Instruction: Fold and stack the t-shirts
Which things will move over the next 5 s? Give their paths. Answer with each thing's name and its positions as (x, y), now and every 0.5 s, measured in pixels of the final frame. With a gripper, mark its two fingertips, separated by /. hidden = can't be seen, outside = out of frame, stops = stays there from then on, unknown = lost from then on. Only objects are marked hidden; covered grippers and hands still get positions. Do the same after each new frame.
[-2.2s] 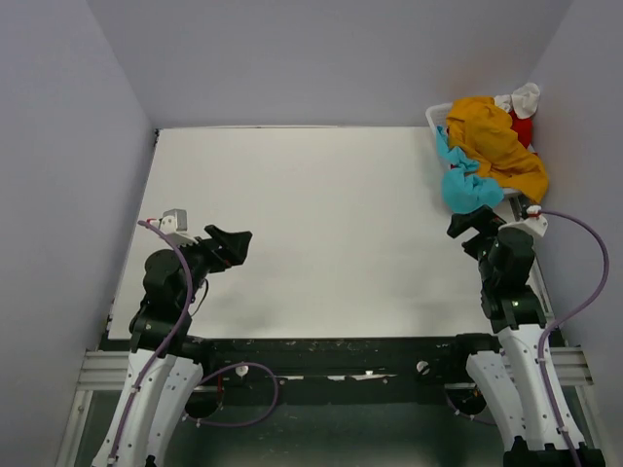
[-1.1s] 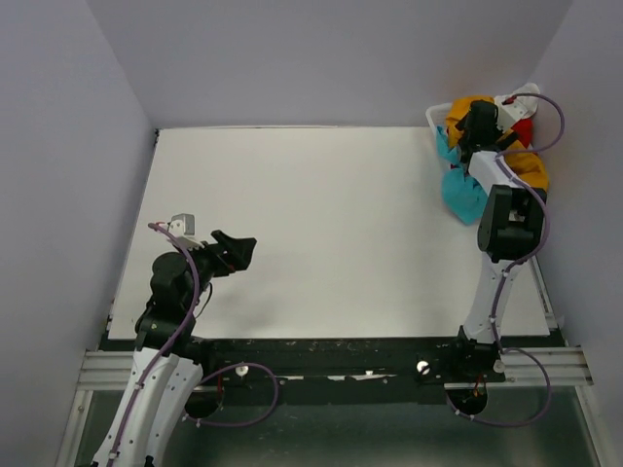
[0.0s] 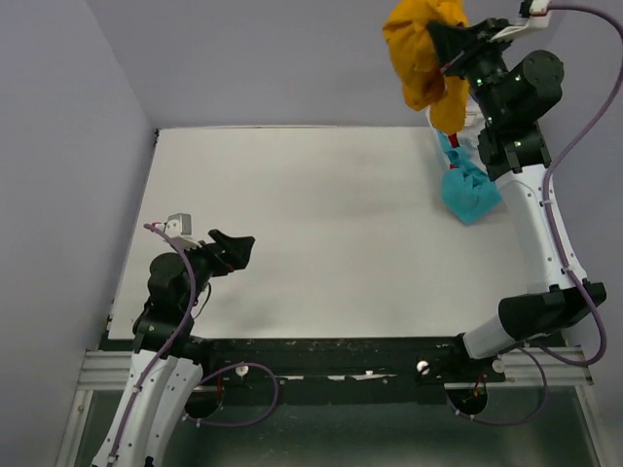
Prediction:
orange t-shirt: (429, 56) (354, 168) (319, 251) (319, 241) (319, 241) (319, 241) (314, 238) (301, 199) (296, 168) (309, 116) (314, 143)
robot's left gripper: (225, 243)/(252, 237) (218, 251)/(243, 240) (241, 273)/(265, 260) (262, 279)/(286, 270) (289, 268)/(290, 267) (285, 265)/(285, 265) (264, 249)/(265, 249) (186, 164)/(187, 164) (146, 97)/(147, 97) (183, 50)/(184, 50) (209, 166)/(209, 166)
robot's right gripper: (431, 25)/(432, 25) (315, 175)/(315, 175) (312, 198)/(335, 203) (348, 216)/(380, 222) (360, 252)/(390, 255) (346, 284)/(368, 280) (365, 256)/(365, 256) (407, 138)/(407, 138) (427, 55)/(427, 55) (406, 29)/(406, 29) (409, 180)/(410, 180)

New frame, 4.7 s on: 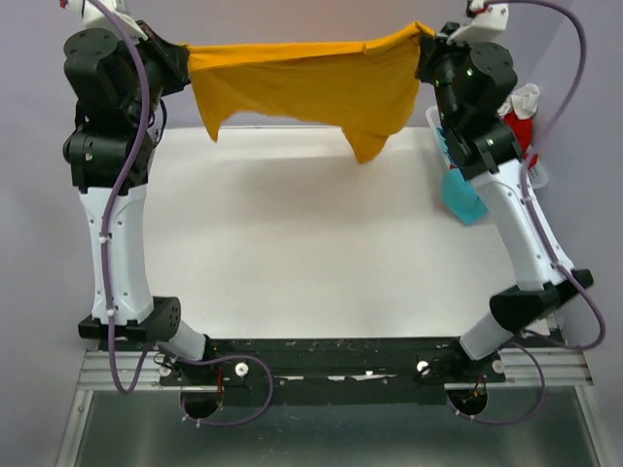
orange t-shirt: (316, 86) (313, 182) (311, 220) (311, 220) (311, 220) (318, 221) (329, 229) (331, 231) (331, 231) (340, 232) (335, 241)
robot's left gripper: (179, 49)/(180, 49) (220, 246)/(224, 244) (220, 258)/(246, 240) (248, 282)/(274, 266) (250, 278)/(275, 262) (251, 278)/(275, 261) (251, 280)/(276, 262) (245, 285)/(271, 268) (261, 260)/(286, 244) (267, 263)/(289, 245) (261, 271)/(283, 252)
robot's right gripper: (427, 37)/(427, 37) (391, 258)/(403, 263) (374, 245)/(403, 252) (337, 281)/(358, 279) (359, 279)/(359, 279) (419, 253)/(419, 253) (465, 273)/(467, 276) (413, 242)/(439, 262) (343, 219)/(371, 226) (400, 216)/(427, 230) (426, 223)/(454, 240)

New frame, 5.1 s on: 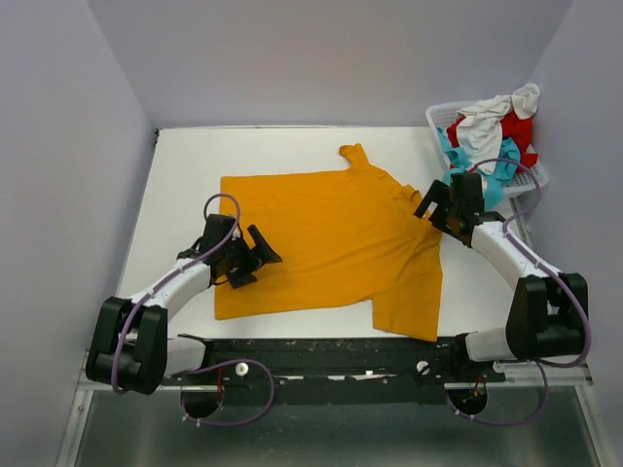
robot's left gripper: (256, 277)/(280, 258) (263, 223)/(287, 206) (261, 232)/(283, 213) (261, 234)/(283, 214) (261, 236)/(282, 217) (259, 239)/(281, 220) (258, 240)/(281, 221) (257, 238)/(280, 220) (257, 231)/(280, 212) (256, 231)/(279, 211) (246, 266)/(275, 248)
robot's right gripper: (416, 212)/(444, 227) (368, 167)/(392, 175) (372, 167)/(395, 180) (401, 170)/(421, 189) (368, 159)/(393, 169) (371, 165)/(396, 176) (391, 169)/(415, 183) (375, 153)/(399, 163) (369, 162)/(391, 175) (369, 146)/(390, 161) (398, 165)/(426, 180)

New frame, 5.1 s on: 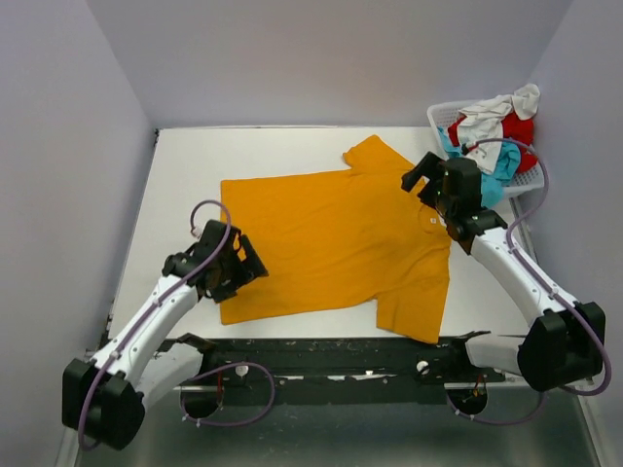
orange t-shirt: (343, 242) (343, 242) (343, 241) (344, 240) (344, 240) (343, 240) (342, 239) (332, 232) (328, 223) (331, 216) (331, 217)
robot's left gripper: (236, 293)/(265, 274) (227, 325)/(245, 307) (237, 306)/(238, 305) (240, 295)/(241, 294) (239, 295)/(239, 295) (239, 294)/(240, 293) (235, 299)/(236, 298) (238, 303)/(239, 303) (233, 282)/(234, 281) (232, 264)/(233, 263) (210, 243)/(235, 218)
robot's right gripper: (403, 178)/(431, 193) (402, 206)/(430, 220) (406, 206)/(435, 221) (379, 271)/(411, 274) (400, 321)/(426, 327) (399, 328)/(412, 332) (408, 327)/(408, 327) (408, 285)/(409, 285) (401, 228)/(402, 229) (392, 209)/(392, 209) (368, 170)/(395, 180)

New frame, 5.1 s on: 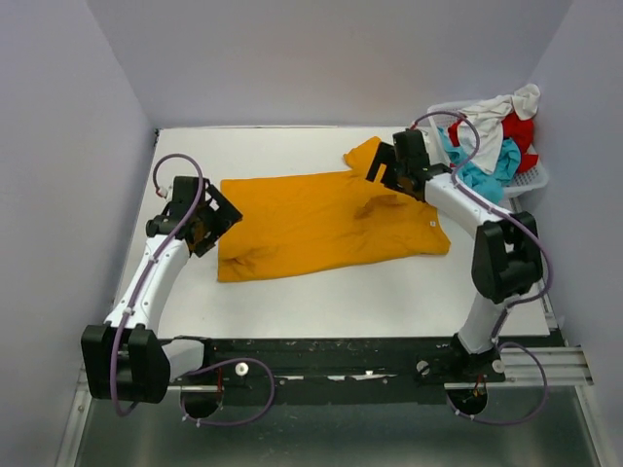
orange t-shirt: (331, 217) (334, 218) (348, 235) (363, 261) (366, 268) stops
robot's left gripper: (215, 242)/(240, 218) (255, 260)/(282, 242) (270, 276)/(297, 261) (277, 309)/(304, 294) (281, 318)/(309, 304) (274, 285)/(304, 272) (240, 221)/(264, 201) (239, 207)/(262, 187) (250, 214)/(268, 190) (260, 222)/(278, 197) (268, 227)/(275, 220)
robot's right gripper: (368, 177)/(397, 187) (369, 218)/(397, 226) (394, 248)/(421, 265) (412, 274)/(436, 297) (424, 274)/(446, 300) (432, 238)/(458, 261) (410, 219)/(438, 235) (412, 219)/(440, 235) (410, 225)/(438, 240) (409, 231)/(437, 244) (408, 233)/(437, 247)

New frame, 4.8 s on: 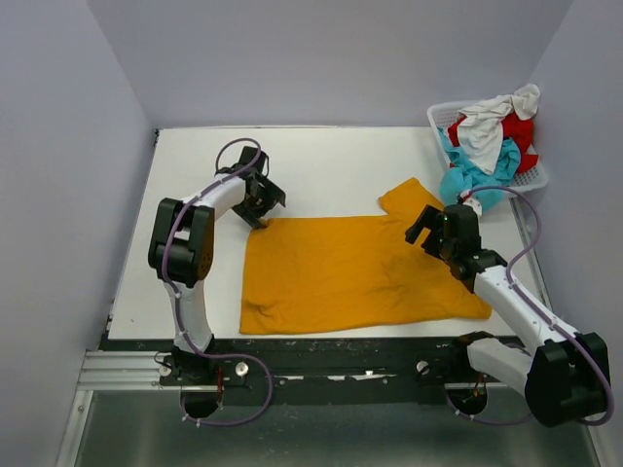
orange t-shirt: (366, 269) (366, 269) (366, 269) (366, 269) (366, 268) (365, 266) (361, 256) (359, 257) (359, 270) (359, 277) (359, 278)
robot's left gripper: (265, 225)/(281, 205) (267, 228)/(271, 223) (269, 222)/(269, 221) (270, 220)/(270, 220) (270, 218)/(270, 217) (269, 214)/(270, 214) (268, 200)/(269, 200) (265, 214)/(265, 214) (264, 238)/(265, 238) (264, 252)/(265, 251) (264, 263)/(265, 262)
robot's right gripper: (409, 231)/(437, 245) (408, 234)/(436, 247) (405, 213)/(434, 226) (392, 175)/(418, 181) (394, 177)/(412, 180) (413, 182)/(414, 182) (413, 170)/(414, 170) (419, 179)/(419, 179) (429, 203)/(430, 203) (441, 229)/(441, 229) (442, 250)/(442, 251)

